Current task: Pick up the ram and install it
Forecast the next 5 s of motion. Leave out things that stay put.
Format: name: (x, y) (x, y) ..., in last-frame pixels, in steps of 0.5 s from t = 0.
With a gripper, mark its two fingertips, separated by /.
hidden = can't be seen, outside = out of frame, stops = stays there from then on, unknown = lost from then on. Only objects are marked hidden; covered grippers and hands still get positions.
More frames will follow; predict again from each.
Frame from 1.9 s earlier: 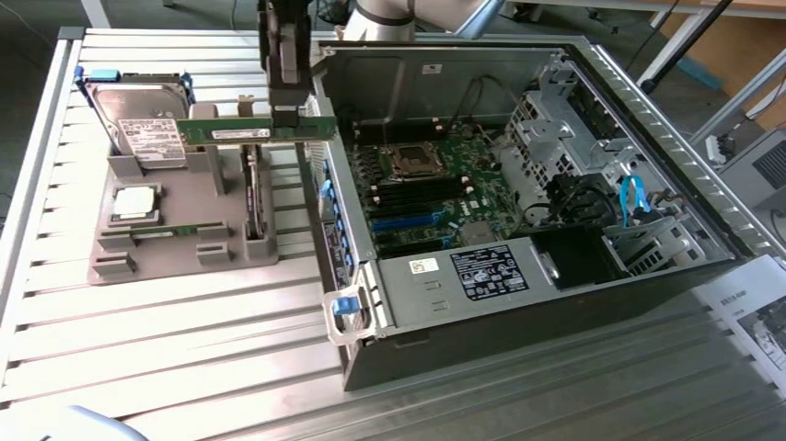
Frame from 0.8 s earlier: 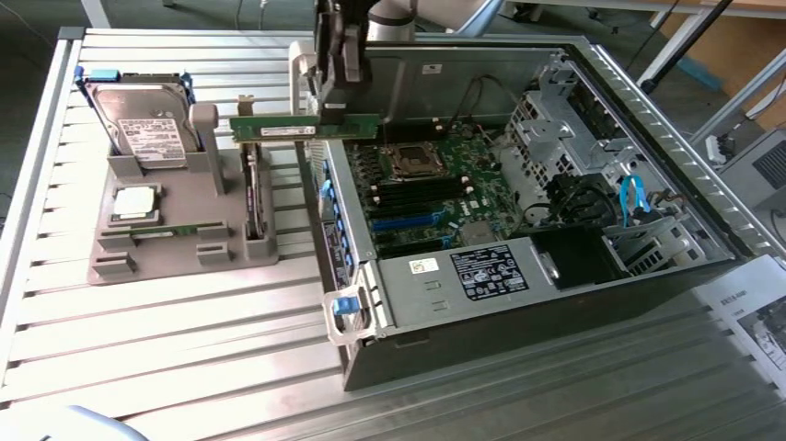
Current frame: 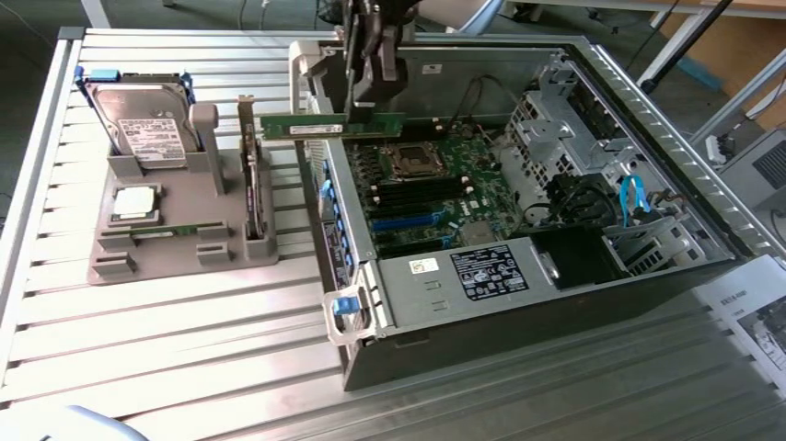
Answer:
green RAM stick: (332, 126) (357, 125) (377, 124) (395, 123) (410, 123) (426, 122) (435, 121) (437, 121) stops
gripper: (362, 115)/(362, 116) (381, 114)/(381, 115) (403, 113)/(403, 114) (419, 112)/(419, 113) (435, 111)/(436, 112) (450, 110)/(451, 111) (463, 109)/(464, 111) stops

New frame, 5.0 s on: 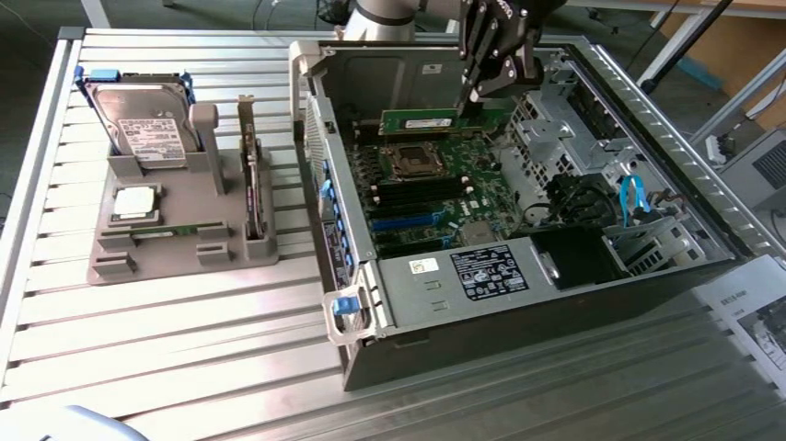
green RAM stick: (442, 121) (447, 121) (453, 121) (456, 120) (457, 120) (454, 116) (453, 113) (451, 108) (449, 105) stops
gripper: (466, 109)/(466, 111) (471, 109)/(472, 110) (477, 109)/(478, 110) (481, 109)/(482, 110) (481, 108)/(481, 109) (479, 105)/(480, 106) (476, 101)/(477, 102) (473, 97)/(474, 98) (471, 93)/(471, 94) stops

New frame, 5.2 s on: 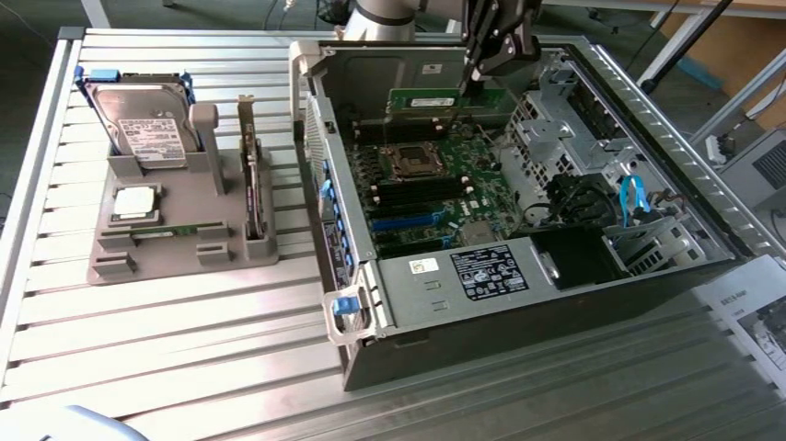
green RAM stick: (446, 100) (445, 103) (444, 107) (442, 113) (446, 113) (450, 113) (454, 113) stops
gripper: (468, 90)/(468, 91) (467, 91)/(468, 92) (465, 97)/(465, 98) (463, 102)/(463, 103) (463, 103)/(463, 104) (467, 103)/(467, 104) (473, 103)/(474, 104) stops

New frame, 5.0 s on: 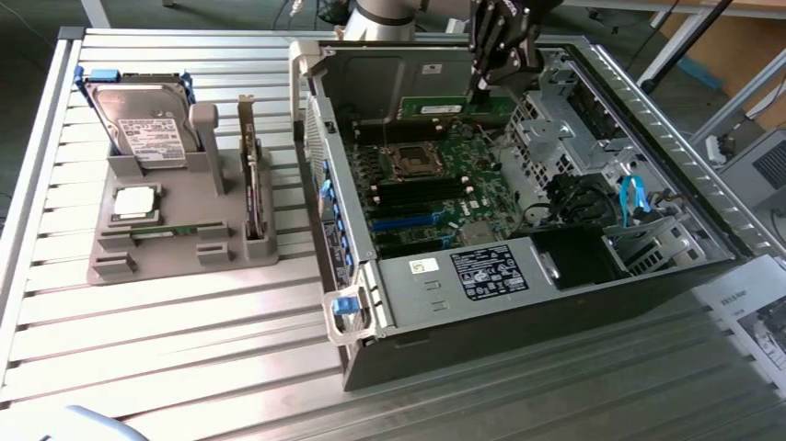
green RAM stick: (454, 108) (454, 107) (454, 107) (454, 108) (453, 111) (450, 117) (448, 123) (447, 128) (445, 134) (443, 139) (441, 144)
gripper: (474, 97)/(475, 99) (474, 97)/(474, 98) (474, 97)/(474, 98) (473, 98)/(474, 99) (471, 102)/(472, 103) (469, 108)/(470, 109) (467, 114)/(467, 115) (464, 120)/(465, 121) (462, 126)/(463, 127) (460, 131)/(461, 132) (458, 136)/(458, 137)

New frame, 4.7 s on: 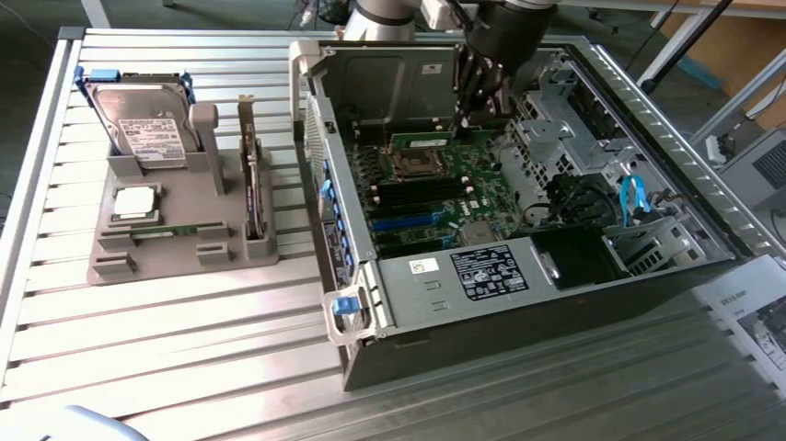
green RAM stick: (442, 141) (440, 146) (438, 151) (437, 154) (436, 157) stops
gripper: (459, 134)/(459, 135) (457, 139)/(457, 140) (455, 143)/(455, 144) (453, 148)/(453, 149) (452, 152)/(452, 153) stops

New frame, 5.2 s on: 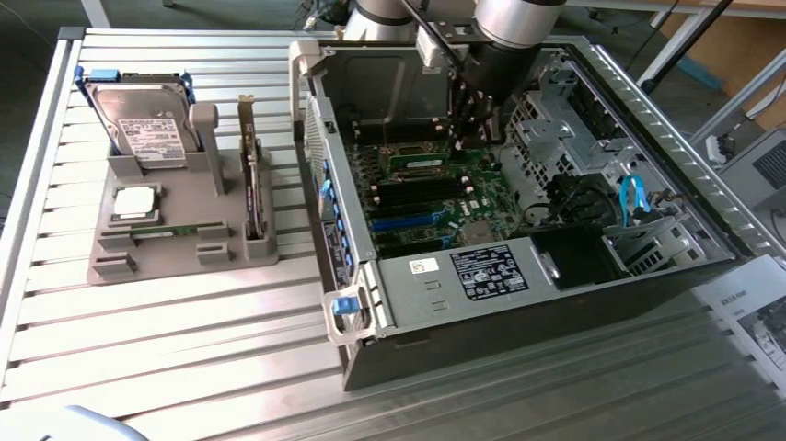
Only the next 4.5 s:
green RAM stick: (438, 160) (438, 164) (436, 168) (434, 171) (433, 174) (432, 176) stops
gripper: (453, 155)/(454, 156) (452, 158)/(452, 159) (450, 163)/(451, 164) (449, 166)/(449, 167) (448, 169)/(448, 170) (447, 171)/(447, 172) stops

